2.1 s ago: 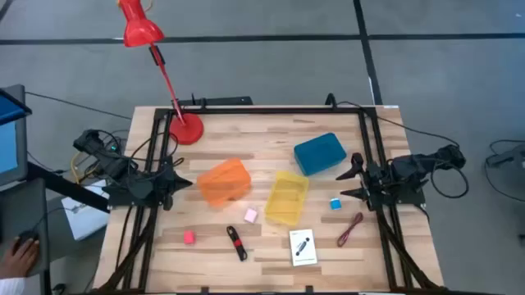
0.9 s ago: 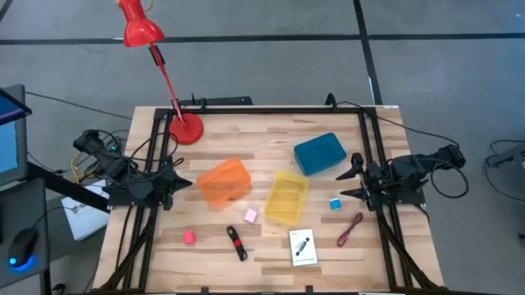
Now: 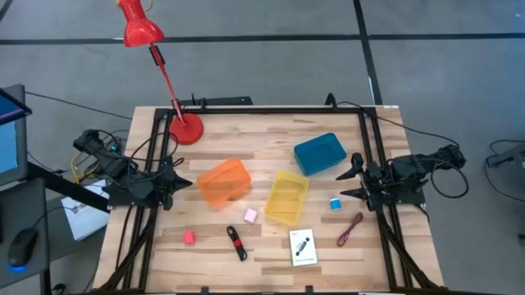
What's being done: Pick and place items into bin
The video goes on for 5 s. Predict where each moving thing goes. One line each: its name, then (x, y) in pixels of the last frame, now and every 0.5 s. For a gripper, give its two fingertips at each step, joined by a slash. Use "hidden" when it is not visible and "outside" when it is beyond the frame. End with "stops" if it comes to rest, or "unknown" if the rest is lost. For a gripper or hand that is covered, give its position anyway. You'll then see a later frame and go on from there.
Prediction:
robot's left gripper: (193, 184)/(193, 184) (193, 182)/(193, 182) (192, 182)/(192, 182) (193, 181)/(193, 181) (180, 140)/(180, 140) (182, 136)/(182, 136) (189, 139)/(189, 139) (190, 138)/(191, 140) (189, 137)/(191, 140) (196, 146)/(198, 149) (197, 154)/(198, 158)
robot's right gripper: (340, 193)/(336, 180) (340, 193)/(336, 180) (343, 189)/(339, 174) (345, 184)/(343, 169) (343, 177)/(341, 162) (328, 177)/(327, 163) (334, 186)/(342, 179) (336, 208)/(343, 203) (336, 203)/(343, 198) (334, 201)/(343, 197) (329, 206)/(338, 203)

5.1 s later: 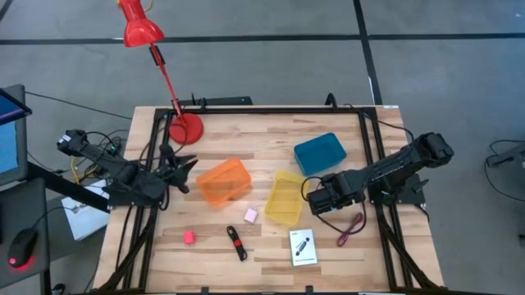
robot's left gripper: (197, 157)/(198, 160) (200, 169)/(200, 173) (200, 169)/(200, 173) (200, 170)/(200, 173) (200, 170)/(200, 173) (200, 170)/(200, 173) (200, 170)/(200, 173) (202, 173)/(202, 177) (201, 159)/(203, 163) (196, 151)/(198, 155) (198, 153)/(200, 157)
robot's right gripper: (328, 207)/(337, 204) (328, 206)/(340, 203) (329, 206)/(342, 204) (328, 205)/(340, 203) (326, 203)/(336, 201) (327, 201)/(333, 199) (319, 177)/(325, 174) (323, 153)/(329, 150) (322, 158)/(328, 155) (319, 160)/(325, 157) (317, 164)/(328, 157)

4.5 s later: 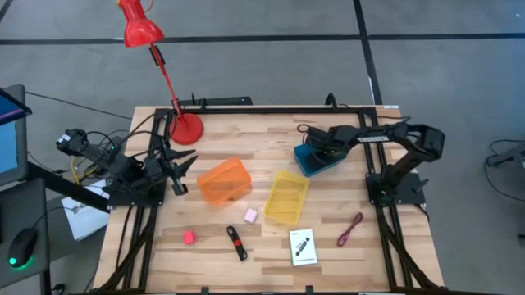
robot's left gripper: (196, 151)/(198, 155) (198, 153)/(200, 157) (209, 161)/(211, 168) (230, 189)/(230, 200) (253, 206)/(251, 216) (256, 212)/(251, 224) (256, 209)/(251, 221) (255, 209)/(251, 222) (256, 210)/(252, 222) (258, 212)/(254, 223) (256, 195)/(252, 207)
robot's right gripper: (319, 160)/(325, 157) (317, 164)/(328, 157) (307, 150)/(317, 141) (299, 169)/(306, 157) (292, 185)/(295, 170) (294, 190)/(296, 175) (294, 189)/(297, 175) (294, 189)/(297, 175) (294, 189)/(297, 175) (294, 190)/(297, 175) (296, 186)/(300, 172)

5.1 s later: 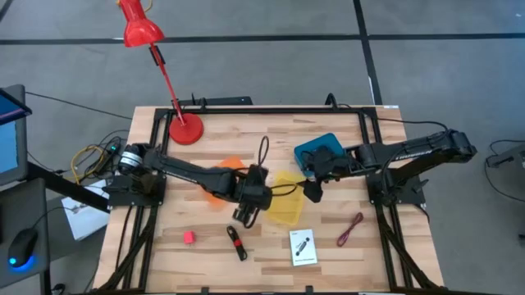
light pink cube: hidden (290, 158) (312, 149) (316, 155) (311, 161) (308, 164) hidden (306, 165) stops
robot's left gripper: (263, 187)/(259, 199) (293, 151)/(289, 164) (314, 144)/(311, 156) (318, 152)/(316, 162) (315, 154)/(311, 165) (321, 150)/(316, 164) (303, 133)/(300, 151) (248, 165)/(245, 184) (214, 182)/(224, 198) (183, 235)/(199, 241) (181, 241)/(197, 242)
robot's right gripper: (298, 184)/(303, 170) (334, 198)/(345, 187) (347, 194)/(360, 186) (347, 193)/(359, 183) (346, 193)/(358, 184) (346, 197)/(357, 187) (345, 195)/(357, 186) (337, 189)/(347, 179) (332, 186)/(342, 173) (321, 171)/(332, 158) (318, 156)/(330, 144)

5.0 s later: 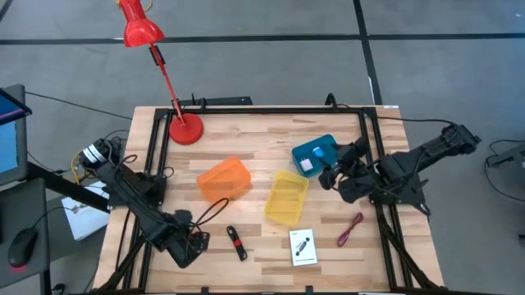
red cube: hidden hidden hidden hidden hidden hidden (257, 156) (282, 151) (308, 150) (312, 153) (312, 155)
robot's left gripper: (181, 241)/(197, 242) (181, 237)/(197, 238) (183, 237)/(198, 238) (188, 237)/(202, 241) (187, 237)/(198, 240) (209, 233)/(215, 235) (240, 179)/(245, 184) (285, 148)/(287, 153) (316, 151)/(318, 157) (312, 152)/(313, 159) (311, 150)/(313, 157)
robot's right gripper: (318, 156)/(330, 144) (319, 147)/(332, 137) (319, 144)/(333, 134) (319, 144)/(333, 134) (319, 144)/(333, 134) (319, 144)/(333, 134) (320, 144)/(333, 134) (330, 163)/(343, 154) (329, 167)/(342, 158) stops

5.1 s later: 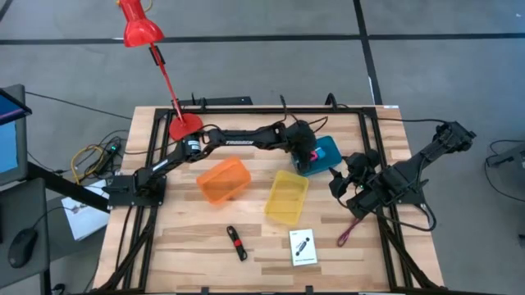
coiled maroon cable: (350, 229) (350, 229) (350, 229) (350, 229) (350, 229) (350, 229) (350, 229) (350, 229) (350, 229) (349, 229) (340, 226)
robot's left gripper: (312, 148)/(314, 156) (304, 122)/(307, 131) (237, 90)/(243, 101) (205, 115)/(211, 124) (203, 144)/(209, 151) (197, 140)/(203, 147) (198, 140)/(204, 148) (198, 141)/(204, 148) (199, 142)/(204, 149) (201, 144)/(207, 151) (203, 146)/(208, 153)
robot's right gripper: (329, 167)/(342, 157) (337, 175)/(349, 164) (342, 223)/(348, 208) (354, 237)/(357, 221) (351, 237)/(352, 218) (346, 215)/(350, 199) (341, 232)/(338, 217) (337, 228)/(336, 213) (348, 238)/(344, 223) (351, 236)/(345, 221) (342, 231)/(341, 230)

